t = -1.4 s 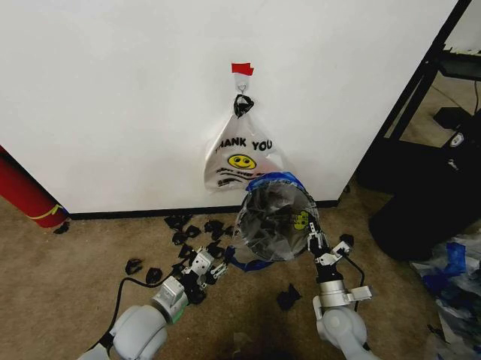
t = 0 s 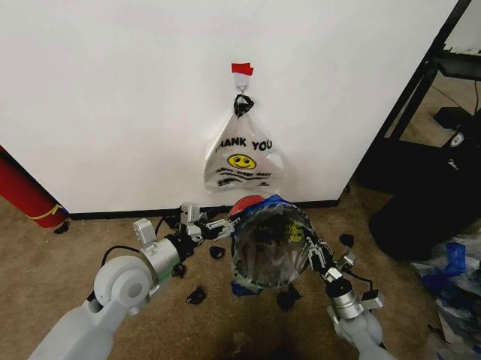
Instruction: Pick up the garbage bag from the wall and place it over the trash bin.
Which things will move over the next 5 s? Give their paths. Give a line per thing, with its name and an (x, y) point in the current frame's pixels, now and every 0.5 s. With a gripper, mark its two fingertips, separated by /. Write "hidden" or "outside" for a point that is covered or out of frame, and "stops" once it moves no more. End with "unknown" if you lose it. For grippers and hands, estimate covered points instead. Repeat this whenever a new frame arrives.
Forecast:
translucent garbage bag with blue handles: (271, 245) (267, 245) (262, 247) (257, 249) (253, 250) (254, 248) (257, 243) (257, 240) (254, 241) (251, 241) (250, 242)
red trash bin: (271, 241) (268, 243) (261, 247) (254, 251) (250, 252) (251, 249) (258, 242) (260, 238) (257, 240) (254, 242) (252, 243)
robot's left gripper: (225, 207)/(243, 211) (232, 207)/(238, 208) (227, 197)/(227, 197) (233, 195)/(233, 195) (227, 192)/(227, 192) (214, 196)/(221, 200) (198, 190)/(218, 204) (189, 198)/(218, 209) (186, 209)/(217, 220) (188, 211)/(220, 221) (184, 226)/(214, 235)
robot's right gripper: (305, 227)/(304, 227) (302, 224)/(302, 224) (297, 230)/(297, 230) (290, 232)/(290, 232) (288, 233)/(288, 233) (287, 231)/(287, 231) (293, 228)/(293, 229) (292, 230)/(292, 230) (283, 238)/(283, 238) (283, 235)/(282, 235) (284, 234)/(279, 228)

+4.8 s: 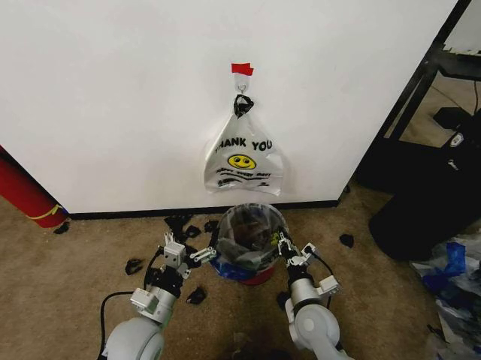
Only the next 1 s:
robot's left gripper: (187, 218)/(217, 228) (184, 231)/(214, 240) (183, 235)/(212, 244)
robot's right gripper: (283, 232)/(280, 229) (292, 240)/(282, 229) (303, 238)/(288, 226)

